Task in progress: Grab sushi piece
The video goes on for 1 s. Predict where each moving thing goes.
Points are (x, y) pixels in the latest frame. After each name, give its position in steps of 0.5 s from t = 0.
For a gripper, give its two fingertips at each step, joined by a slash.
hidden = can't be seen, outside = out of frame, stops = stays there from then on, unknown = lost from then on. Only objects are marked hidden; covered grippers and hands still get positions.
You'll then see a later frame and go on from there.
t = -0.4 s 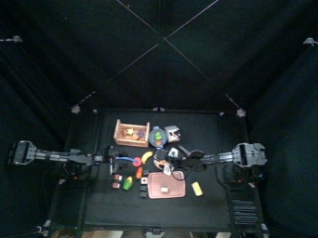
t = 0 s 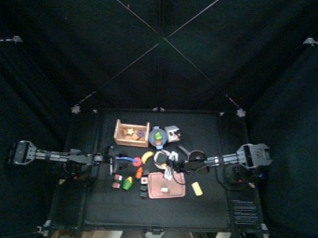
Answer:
robot's right gripper: (157, 173)/(160, 162) (162, 190)/(163, 179) (162, 197)/(163, 185)

